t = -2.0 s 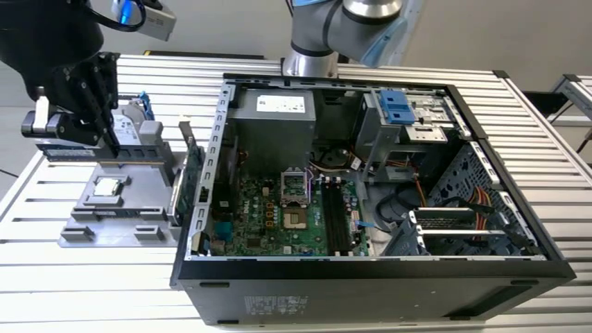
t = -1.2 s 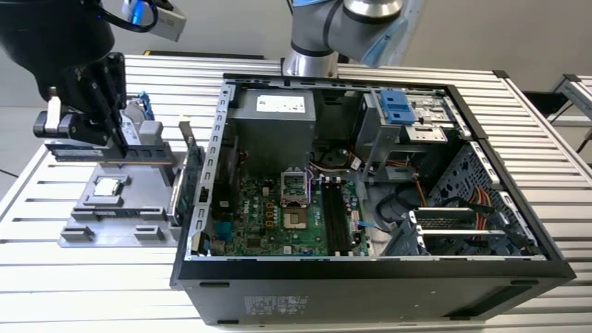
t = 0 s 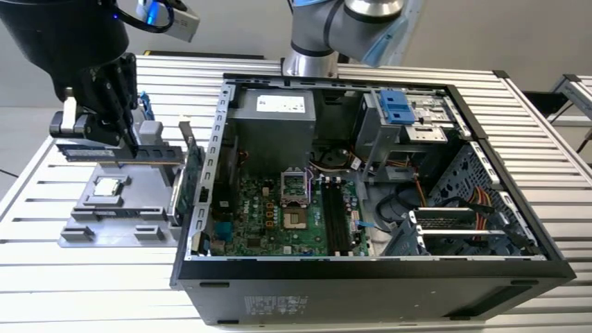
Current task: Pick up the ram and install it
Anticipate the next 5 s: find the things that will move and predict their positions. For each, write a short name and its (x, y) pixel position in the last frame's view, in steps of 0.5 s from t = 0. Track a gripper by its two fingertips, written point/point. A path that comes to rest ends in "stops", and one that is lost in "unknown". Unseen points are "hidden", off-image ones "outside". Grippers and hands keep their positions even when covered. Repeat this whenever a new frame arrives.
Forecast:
RAM stick: (121, 154) (127, 154) (132, 154) (137, 154) (141, 154) (145, 154) (149, 155) (153, 155) (157, 155) (162, 155) (166, 155)
gripper: (130, 153)/(130, 153) (135, 153)/(135, 153) (141, 153)/(141, 153) (145, 153)/(145, 153) (149, 153)/(149, 153) (154, 153)/(154, 153) (158, 154)/(158, 154) (162, 154)/(162, 154) (167, 154)/(167, 154) (171, 154)/(171, 154) (175, 154)/(175, 154)

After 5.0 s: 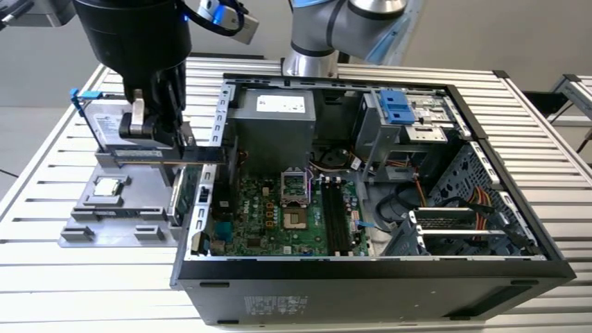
RAM stick: (166, 155) (171, 155) (175, 155) (179, 155) (184, 155) (189, 155) (193, 155) (198, 155) (203, 155) (207, 155) (212, 155)
gripper: (175, 154)/(175, 154) (180, 154)/(180, 154) (184, 154)/(184, 154) (189, 154)/(189, 154) (193, 154)/(193, 154) (197, 154)/(197, 154) (202, 154)/(202, 154) (206, 154)/(206, 154) (210, 154)/(210, 154) (215, 154)/(215, 154) (219, 154)/(219, 154)

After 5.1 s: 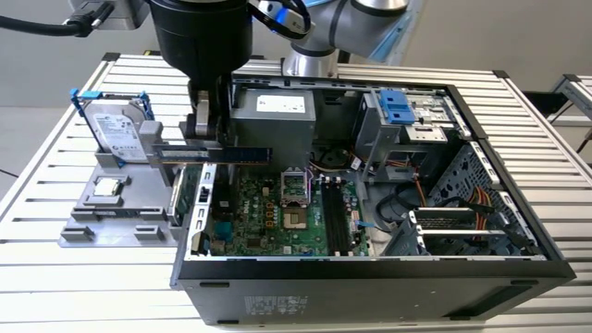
RAM stick: (213, 155) (217, 155) (221, 155) (226, 155) (230, 155) (235, 155) (240, 155) (244, 155) (249, 155) (253, 155) (257, 155)
gripper: (220, 154)/(220, 154) (225, 154)/(225, 154) (229, 154)/(229, 154) (234, 155)/(234, 155) (238, 155)/(238, 155) (242, 155)/(242, 155) (247, 155)/(247, 155) (251, 155)/(251, 155) (255, 155)/(255, 155) (260, 155)/(260, 155) (264, 155)/(264, 155)

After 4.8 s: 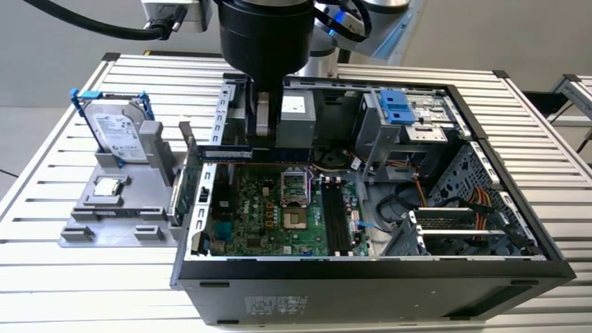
RAM stick: (255, 155) (259, 155) (264, 155) (268, 155) (272, 155) (276, 155) (280, 155) (283, 155) (287, 155) (291, 155) (294, 155)
gripper: (262, 155)/(262, 155) (266, 155)/(266, 155) (271, 155)/(271, 155) (275, 155)/(275, 155) (279, 155)/(279, 155) (282, 155)/(282, 155) (286, 155)/(286, 155) (290, 155)/(290, 155) (293, 155)/(293, 155) (297, 155)/(297, 155) (301, 155)/(301, 155)

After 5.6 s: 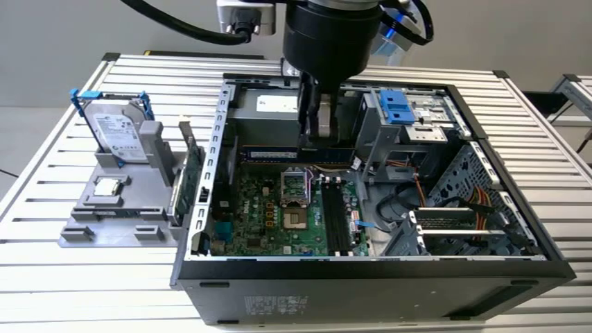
RAM stick: (299, 155) (303, 155) (306, 155) (310, 155) (314, 155) (318, 155) (323, 155) (327, 155) (330, 155) (334, 155) (338, 155)
gripper: (305, 156)/(305, 156) (309, 156)/(309, 156) (313, 156)/(313, 156) (317, 156)/(317, 156) (320, 156)/(320, 156) (324, 156)/(324, 156) (327, 156)/(327, 156) (331, 156)/(331, 156) (334, 156)/(334, 156) (338, 156)/(338, 156) (341, 156)/(341, 156)

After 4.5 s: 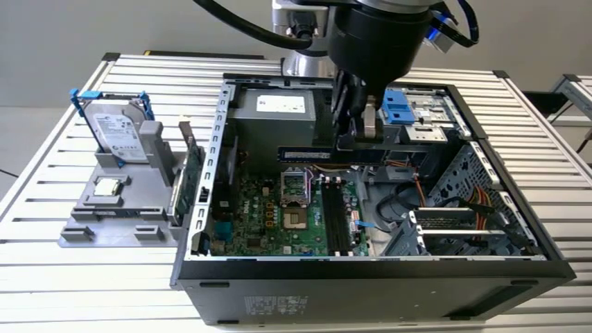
RAM stick: (334, 155) (338, 155) (341, 155) (345, 156) (349, 156) (352, 156) (356, 156) (360, 156) (364, 156) (368, 156) (371, 156)
gripper: (338, 156)/(338, 156) (341, 156)/(341, 156) (344, 156)/(344, 156) (348, 156)/(348, 156) (351, 156)/(351, 156) (355, 156)/(355, 156) (358, 156)/(358, 156) (362, 156)/(362, 156) (366, 156)/(366, 156) (370, 156)/(370, 156) (374, 156)/(374, 156)

